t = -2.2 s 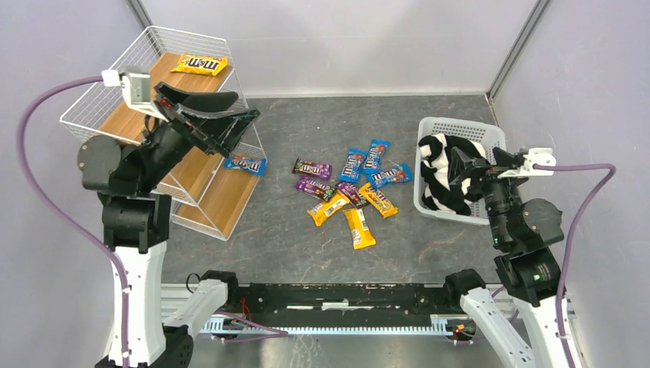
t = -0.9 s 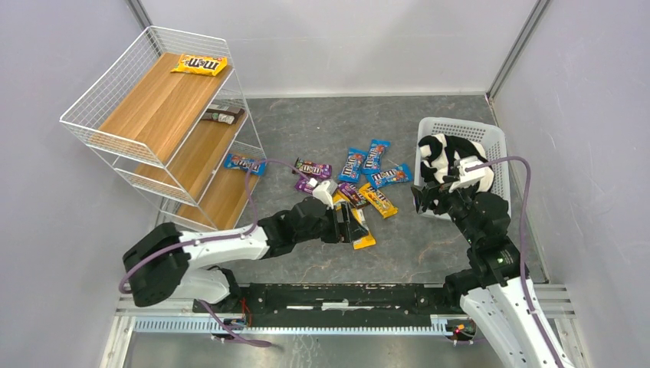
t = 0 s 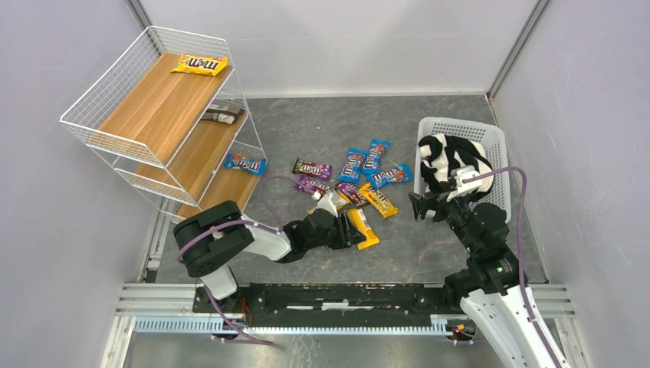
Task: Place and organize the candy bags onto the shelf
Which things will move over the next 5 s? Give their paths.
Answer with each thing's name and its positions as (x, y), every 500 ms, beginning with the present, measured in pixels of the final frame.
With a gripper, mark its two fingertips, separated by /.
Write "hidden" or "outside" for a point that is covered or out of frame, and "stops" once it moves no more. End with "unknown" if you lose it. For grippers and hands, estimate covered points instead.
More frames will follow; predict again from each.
yellow M&M's bag: (363, 228) (364, 228) (363, 227) (354, 219) (337, 160) (249, 80) (198, 80) (186, 83) stops
robot's left gripper: (357, 239)/(365, 238) (359, 239)/(366, 238) (361, 238)/(361, 238) (355, 230)/(355, 230) (344, 171)/(344, 171) (256, 92)/(256, 92) (205, 89)/(205, 89) (193, 95)/(193, 95) (188, 90)/(188, 90) (195, 88)/(195, 88) (191, 89)/(193, 88)

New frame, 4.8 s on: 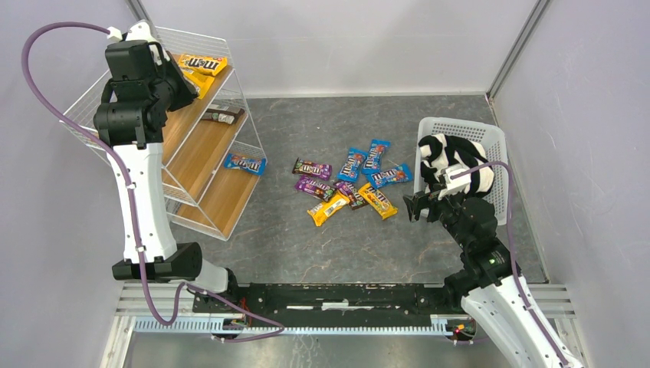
robot's left gripper: (193, 88)/(193, 88) (188, 90)/(193, 88) (176, 92)/(203, 82) (291, 137)/(318, 145) (315, 213)/(339, 223) (317, 214)/(331, 225) (317, 213)/(327, 222) (320, 213)/(324, 217) (323, 215)/(323, 215) (345, 198)/(345, 198) (311, 84)/(311, 84)

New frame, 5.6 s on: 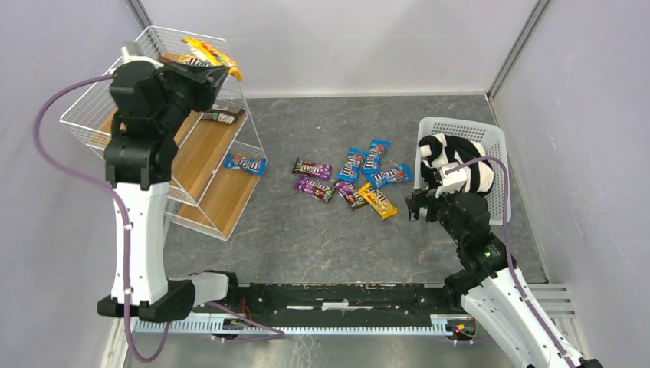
yellow M&M's bag: (212, 58) (156, 74) (157, 85) (155, 89) (158, 91) (155, 89) (160, 91) (165, 94) (163, 106) stops
robot's left gripper: (226, 68)/(226, 68) (179, 82)/(179, 82) (179, 92)/(179, 92) (176, 94)/(176, 94) (174, 91)/(174, 91) (172, 91)/(172, 91) (177, 91)/(177, 91) (178, 96)/(177, 84) (163, 106)/(171, 78) (157, 98)/(183, 77) (154, 112)/(184, 93)

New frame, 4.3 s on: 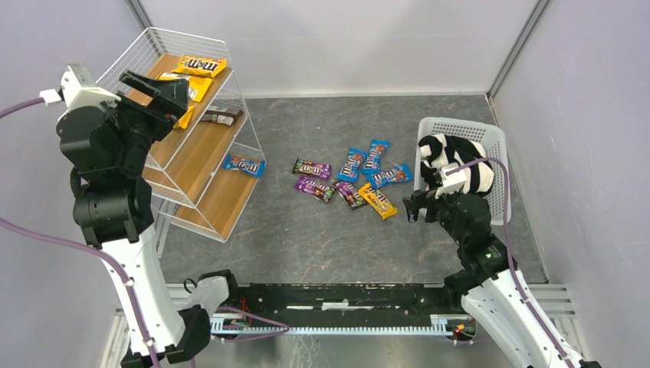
robot's left gripper: (165, 104)/(185, 81) (150, 109)/(180, 89) (160, 116)/(188, 98) (163, 108)/(191, 90) (169, 86)/(200, 76) (277, 120)/(297, 126) (336, 209)/(366, 219) (357, 224)/(379, 220) (375, 230)/(388, 222) (379, 220)/(388, 213) (382, 216)/(385, 213)

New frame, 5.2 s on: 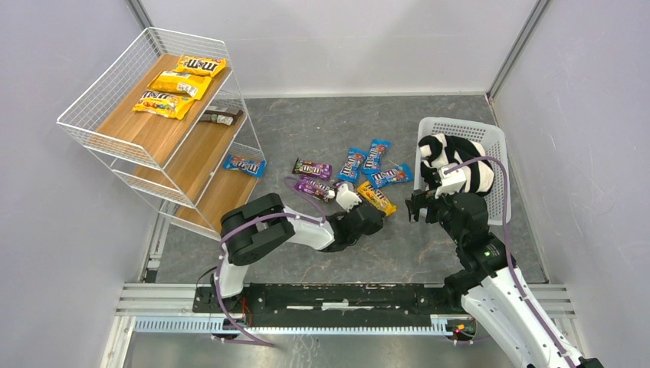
yellow M&M's bag: (377, 198) (366, 198) (342, 186) (330, 187) (328, 188) (326, 188) (326, 188) hidden (246, 141) (180, 122) hidden
robot's left gripper: (383, 213)/(383, 213) (373, 205)/(373, 205) (348, 190)/(348, 190) (337, 192)/(337, 192) (334, 192)/(334, 192) (333, 194)/(333, 194) (333, 193)/(333, 193) (310, 148)/(337, 150) (189, 101)/(204, 116) (178, 102)/(195, 116) (174, 107)/(190, 122)
robot's right gripper: (406, 199)/(434, 192) (406, 199)/(434, 192) (386, 208)/(408, 192) (359, 213)/(369, 188) (340, 209)/(346, 193) (336, 200)/(341, 188) (335, 193)/(335, 192) (331, 183)/(331, 183) (269, 146)/(269, 146) (180, 127)/(180, 127) (163, 141)/(163, 141)

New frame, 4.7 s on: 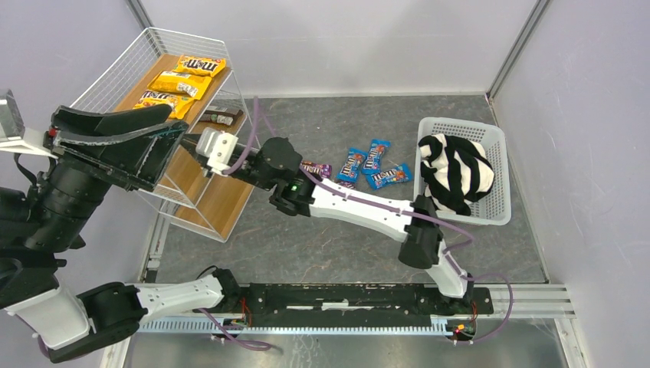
robot's left gripper: (174, 104)/(190, 119) (177, 107)/(193, 122) (186, 109)/(203, 124) (173, 124)/(201, 125) (183, 137)/(215, 135) (184, 142)/(210, 139) (173, 144)/(196, 137) (166, 143)/(189, 134) (157, 138)/(181, 127) (154, 130)/(179, 120) (156, 112)/(194, 103)
robot's right gripper: (166, 132)/(166, 132) (162, 138)/(163, 136) (157, 154)/(168, 126) (196, 166)/(211, 132) (255, 191)/(270, 162) (281, 194)/(297, 169) (290, 200)/(306, 176) (301, 197)/(318, 175) (307, 196)/(324, 173) stops

